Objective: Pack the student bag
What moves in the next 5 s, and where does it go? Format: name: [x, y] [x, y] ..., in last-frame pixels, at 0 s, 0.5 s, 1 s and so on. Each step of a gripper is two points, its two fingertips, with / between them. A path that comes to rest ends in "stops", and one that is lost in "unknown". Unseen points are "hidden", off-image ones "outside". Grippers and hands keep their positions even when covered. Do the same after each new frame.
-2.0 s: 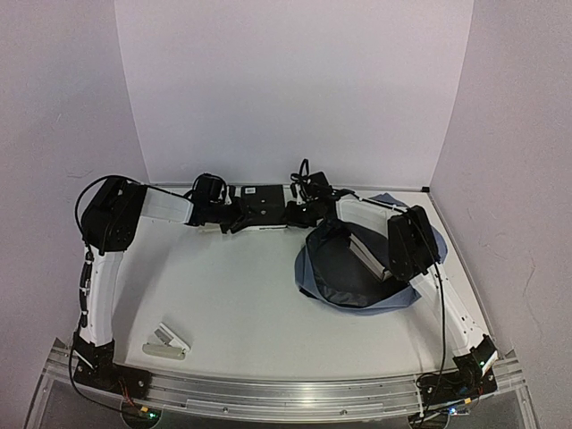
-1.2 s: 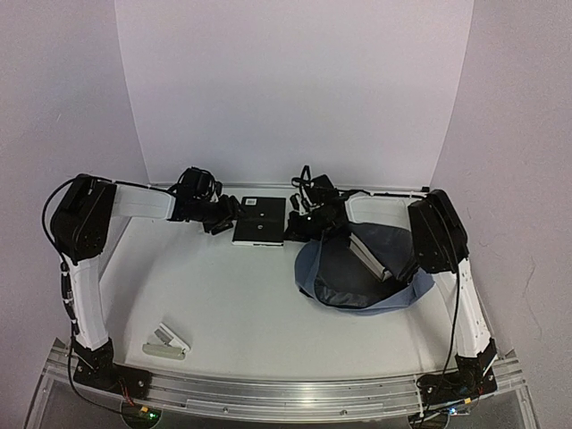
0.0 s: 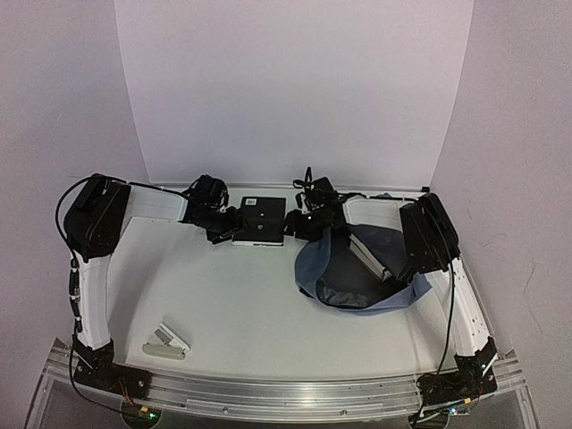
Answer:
black hardcover book: [260, 220] [261, 221] [258, 246] [255, 255] [253, 255] [249, 254] [241, 244] [240, 232] [229, 220] [246, 245] [279, 261]
robot's left gripper: [232, 237]/[250, 228] [235, 237]/[248, 230] [235, 268]/[244, 264] [226, 281]/[235, 277] [225, 279]/[240, 271] [212, 271]/[233, 255] [224, 267]/[235, 251] [229, 247]/[230, 243] [211, 235]/[214, 232] [220, 263]/[222, 263] [237, 274]/[238, 275]
robot's right gripper: [281, 233]/[295, 237] [275, 233]/[285, 236] [282, 260]/[286, 261] [275, 269]/[277, 270] [265, 265]/[266, 265] [262, 261]/[262, 261] [258, 250]/[258, 251] [259, 248]/[262, 256] [265, 212]/[282, 228] [302, 218]/[315, 208] [306, 232]/[306, 228]

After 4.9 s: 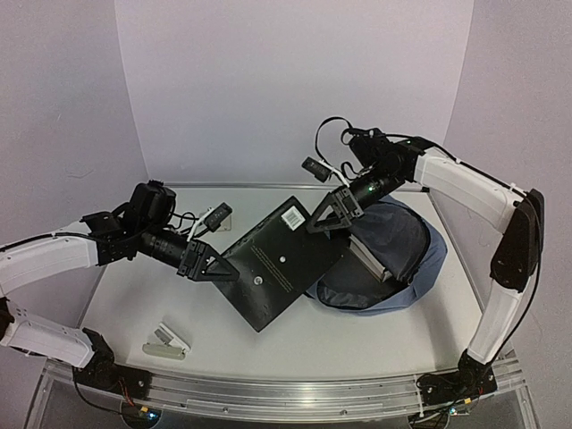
black hardcover book: [277, 264] [288, 246] [300, 228] [282, 218] [262, 212] [245, 207] [263, 247] [263, 279] [261, 285] [261, 279] [259, 277]
robot's left gripper: [237, 274]/[238, 275] [238, 275]/[239, 277] [214, 226]/[228, 222] [196, 209]/[213, 188] [214, 209]/[224, 182] [215, 206]/[221, 184] [218, 230]/[228, 211] [228, 247]/[233, 231] [223, 254]/[231, 237] [217, 257]/[224, 242] [219, 256]/[221, 242]
robot's right gripper: [308, 231]/[309, 225] [304, 240]/[303, 239] [313, 228]/[315, 225] [299, 183]/[301, 177] [254, 223]/[254, 217] [248, 226]/[247, 222] [285, 265]/[285, 262] [287, 296]/[286, 293] [286, 301]/[285, 298] [288, 295]/[287, 292] [286, 293]/[286, 290]

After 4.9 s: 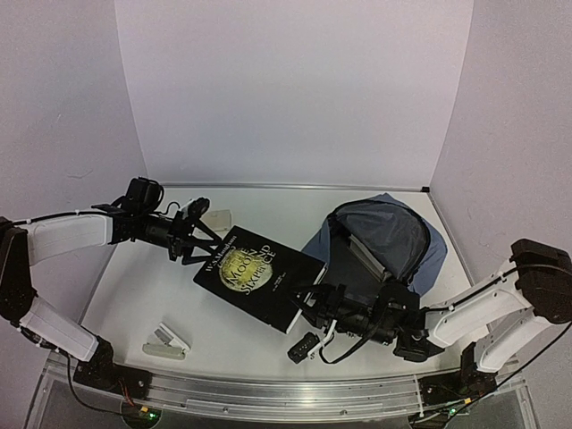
black hardcover book: [259, 277] [258, 278] [253, 273] [247, 268] [236, 244] [220, 214] [225, 224] [246, 239] [270, 252] [306, 249] [323, 241]
blue backpack: [370, 256] [370, 256] [370, 256] [370, 256] [370, 256] [370, 256] [370, 256] [370, 255] [372, 249] [371, 244] [365, 246]
robot's left gripper: [219, 255]/[221, 242] [219, 269]/[225, 249] [223, 262]/[223, 251] [223, 253]/[222, 249] [216, 235]/[217, 231] [199, 213]/[201, 210] [203, 225]/[205, 221] [224, 235]/[226, 232] [253, 251]/[255, 248] [286, 245]/[287, 241] [305, 239]/[306, 235]
robot's right gripper: [286, 293]/[286, 290] [285, 294]/[285, 291] [280, 289]/[280, 285] [276, 284]/[276, 275] [311, 281]/[319, 252] [342, 216]/[365, 182] [397, 223]/[423, 214] [395, 232]/[403, 233] [389, 208]/[389, 208] [369, 198]/[369, 198] [366, 204]/[366, 205]

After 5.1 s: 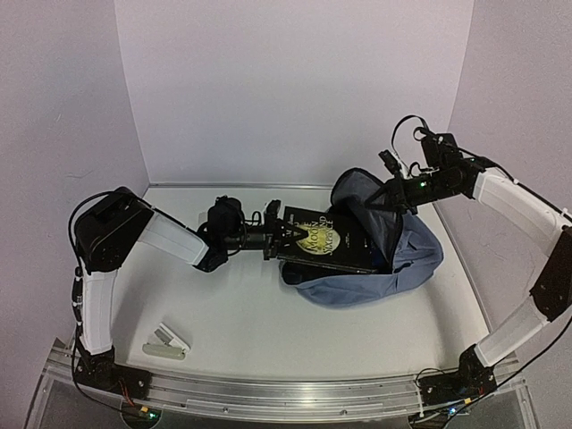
black hardcover book: [325, 240] [324, 241] [329, 250] [329, 252] [329, 254] [334, 258] [339, 261] [345, 265] [349, 266] hidden hidden
blue backpack: [365, 247] [339, 253] [328, 257] [327, 259] [326, 261] [327, 261] [327, 261] [328, 262] [328, 266] [324, 270] [324, 269]
robot's left gripper: [306, 238]/[307, 234] [304, 236]/[306, 232] [312, 250]/[317, 242] [288, 264]/[301, 254] [315, 240]/[322, 233] [281, 265]/[301, 251] [288, 264]/[295, 260] [312, 256]/[315, 254] [260, 262]/[278, 247] [220, 245]/[244, 225] [260, 242]/[285, 246]
robot's right gripper: [365, 205]/[366, 205] [325, 203]/[325, 204] [302, 212]/[302, 212] [310, 215]/[310, 215] [311, 217]/[311, 217] [313, 217]/[313, 217] [315, 216]/[315, 216] [315, 217]/[315, 217] [307, 232]/[308, 232] [275, 270]/[293, 262] [353, 235]/[368, 226]

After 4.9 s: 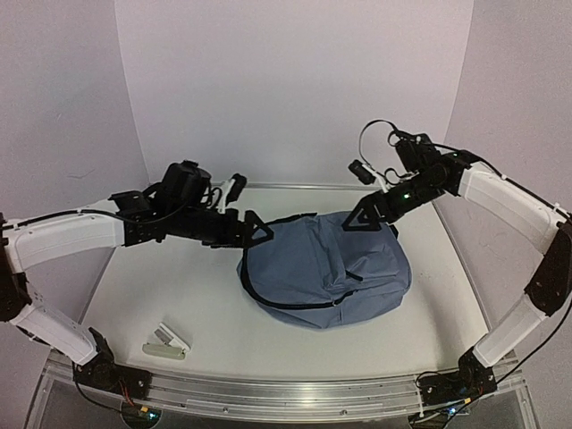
blue backpack: [324, 269] [324, 269] [324, 269] [324, 269] [325, 268] [329, 263] [333, 256] stops
robot's left gripper: [246, 238]/[272, 237] [318, 288]/[330, 300] [341, 288]/[353, 300] [347, 293]/[354, 301] [339, 306]/[339, 306] [322, 307]/[322, 307] [310, 314]/[310, 315] [324, 301]/[324, 301] [325, 304]/[325, 304] [322, 307]/[322, 307] [319, 309]/[319, 309]
robot's right gripper: [342, 229]/[357, 221] [392, 267]/[407, 259] [404, 269]/[420, 265] [400, 271]/[413, 270] [404, 271]/[404, 271] [406, 259]/[406, 259] [400, 227]/[400, 227] [395, 210]/[415, 218] [361, 266]/[378, 276] [374, 265]/[374, 265] [378, 256]/[396, 265]

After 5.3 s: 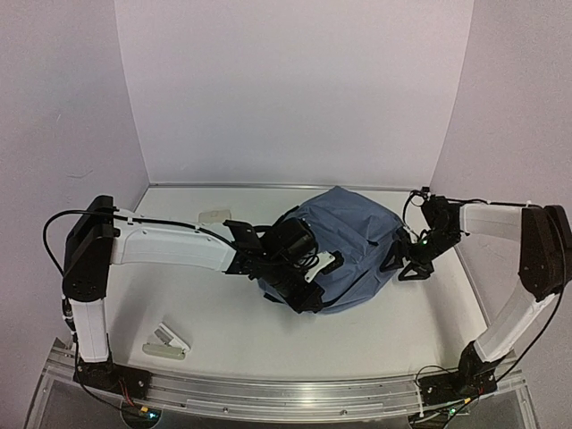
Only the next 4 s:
blue backpack: [333, 251] [326, 249] [324, 248] [322, 247] [322, 247] [327, 247] [336, 246] [333, 243] [331, 244]
robot's left gripper: [320, 309]/[321, 309] [324, 311]/[324, 311] [335, 308]/[335, 308] [345, 297]/[345, 297] [344, 295]/[344, 295] [319, 292]/[319, 292] [307, 289]/[307, 289] [329, 280]/[329, 280] [317, 265]/[318, 265]
robot's right gripper: [381, 269]/[399, 278] [382, 263]/[382, 263] [372, 241]/[378, 244] [367, 252]/[380, 266] [351, 287]/[357, 293] [370, 285]/[370, 285] [398, 263]/[398, 263] [385, 231]/[401, 234] [360, 255]/[368, 243]

